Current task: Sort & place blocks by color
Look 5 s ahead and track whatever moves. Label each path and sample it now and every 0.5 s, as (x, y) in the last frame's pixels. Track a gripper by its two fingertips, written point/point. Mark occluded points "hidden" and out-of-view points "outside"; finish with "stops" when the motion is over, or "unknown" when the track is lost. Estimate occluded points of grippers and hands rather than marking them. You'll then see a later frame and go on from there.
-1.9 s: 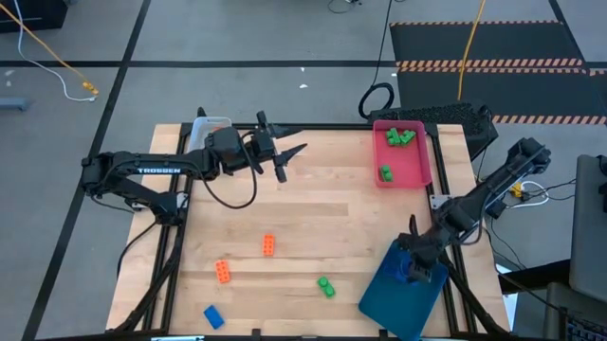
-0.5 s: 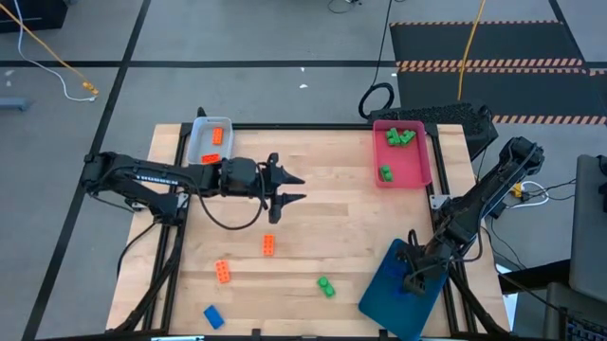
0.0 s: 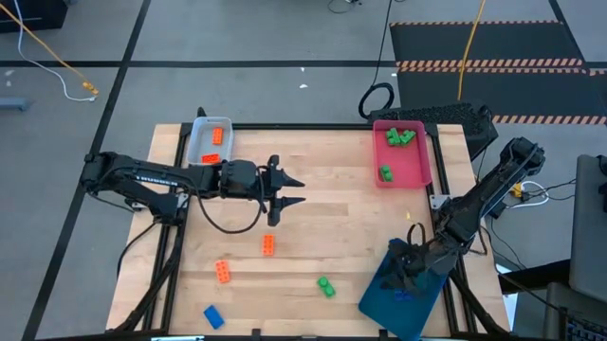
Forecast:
robot's left gripper: (305, 186)/(305, 199) (305, 185)/(305, 199) (298, 186)/(298, 199) (291, 190)/(292, 203) (292, 190)/(292, 203) (290, 194)/(290, 207) (288, 205)/(287, 219) (287, 211)/(286, 224) stops
robot's right gripper: (379, 287)/(376, 277) (353, 256)/(352, 244) (345, 259)/(344, 246) (334, 268)/(331, 255) (332, 268)/(328, 255) (324, 282)/(319, 259) (322, 291)/(328, 271) (325, 296)/(333, 278) (321, 289)/(330, 272) (323, 288)/(331, 270) (340, 263)/(349, 246)

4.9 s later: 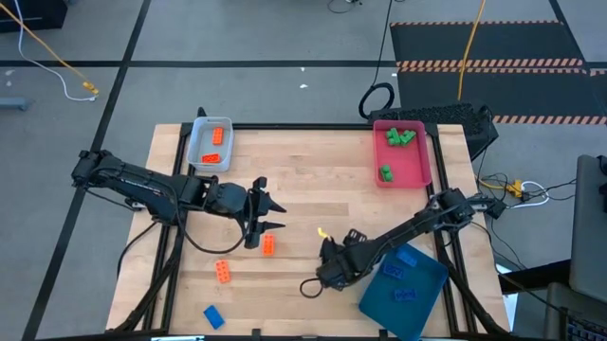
robot's left gripper: (287, 212)/(285, 226) (286, 212)/(285, 226) (287, 212)/(285, 226) (287, 212)/(285, 226) (287, 212)/(285, 226) (286, 213)/(285, 226) (286, 213)/(284, 226) (284, 213)/(283, 226) (274, 216)/(275, 229) (278, 217)/(279, 229) (280, 228)/(281, 240)
robot's right gripper: (336, 266)/(345, 249) (349, 266)/(360, 250) (356, 260)/(359, 254) (353, 230)/(354, 225) (381, 180)/(383, 176) (403, 165)/(406, 162) (402, 165)/(411, 158) (377, 153)/(392, 143) (337, 189)/(341, 175) (339, 225)/(336, 207) (340, 219)/(337, 199)

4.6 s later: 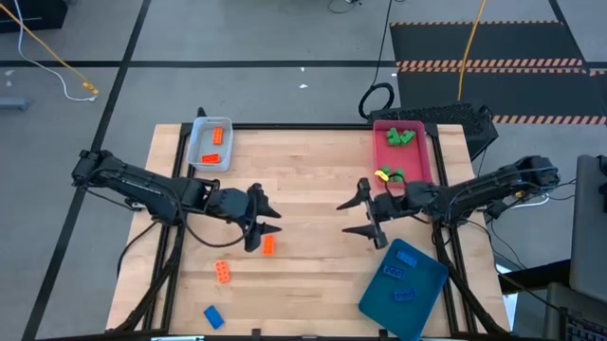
orange block: (268, 245) hidden hidden hidden (268, 245) (264, 242) (251, 216) (229, 175) (212, 152) (209, 152) hidden
robot's left gripper: (281, 218)/(281, 230) (276, 233)/(278, 244) (255, 234)/(262, 241) (262, 240)/(272, 251) (259, 234)/(276, 250) (260, 237)/(268, 248) (249, 219)/(253, 226) (228, 162)/(235, 168) (206, 147)/(217, 153) (197, 146)/(216, 157) (217, 184)/(230, 195)
robot's right gripper: (342, 228)/(337, 208) (337, 209)/(337, 189) (339, 182)/(343, 163) stops

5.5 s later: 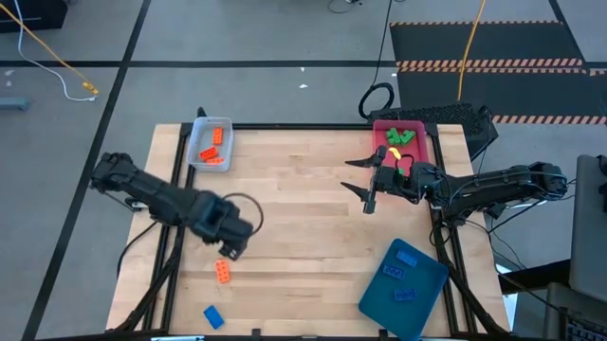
orange block: (223, 271) (223, 271) (223, 271) (222, 270) (222, 250) (219, 193) (211, 149) (209, 142) hidden hidden (210, 146)
robot's left gripper: (211, 237)/(226, 248) (210, 264)/(227, 272) (212, 271)/(228, 276) (214, 269)/(229, 276) (221, 257)/(227, 261) (224, 185)/(231, 190) (205, 139)/(213, 142) (195, 130)/(213, 138) (213, 164)/(225, 175) (229, 224)/(231, 241) (225, 279)/(221, 299)

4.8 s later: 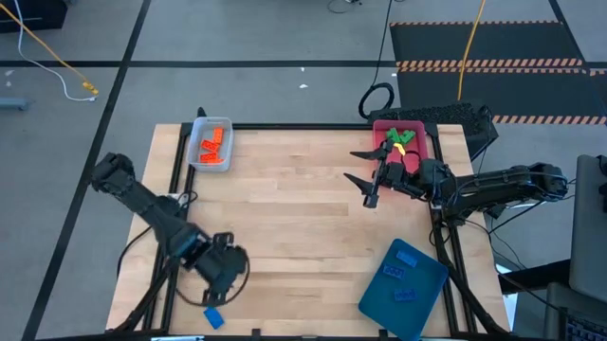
blue block: (213, 316) hidden hidden hidden hidden (292, 234) (315, 206) (330, 191) (339, 192) (340, 189) (348, 183)
robot's left gripper: (236, 266)/(233, 285) (217, 294)/(210, 313) (216, 304)/(205, 321) (220, 304)/(208, 319) (230, 296)/(226, 304) (271, 246)/(270, 255) (318, 192)/(320, 202) (327, 187)/(328, 197) (338, 190)/(338, 199) (338, 185)/(338, 196) (311, 163)/(316, 183)
robot's right gripper: (345, 172)/(351, 153) (345, 172)/(351, 153) (344, 172)/(350, 153) (344, 172)/(350, 153) (345, 172)/(350, 153) (351, 179)/(356, 159) (358, 189)/(361, 167) (348, 195)/(351, 167) (333, 199)/(336, 171) (328, 190)/(330, 179) (335, 186)/(337, 176)

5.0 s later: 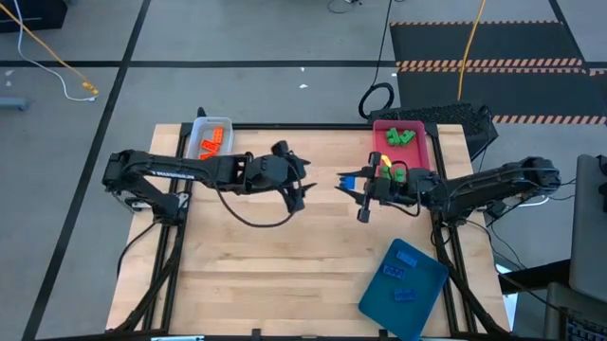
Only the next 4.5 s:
blue block: (348, 183) (366, 225) (384, 268) (390, 287) (377, 307) stops
robot's left gripper: (311, 163)/(316, 183) (292, 162)/(297, 176) (294, 165)/(298, 175) (296, 166)/(299, 176) (298, 165)/(301, 175) (300, 179)/(302, 189) (315, 181)/(317, 192) (321, 189)/(321, 189) (286, 178)/(286, 178) (258, 183)/(258, 183)
robot's right gripper: (335, 186)/(337, 176) (361, 233)/(357, 224) (380, 281)/(375, 273) (386, 301)/(384, 293) (385, 305)/(382, 287) (381, 288)/(375, 270) (357, 221)/(358, 204) (358, 203)/(359, 202) (365, 196)/(365, 196) (374, 190)/(374, 190)

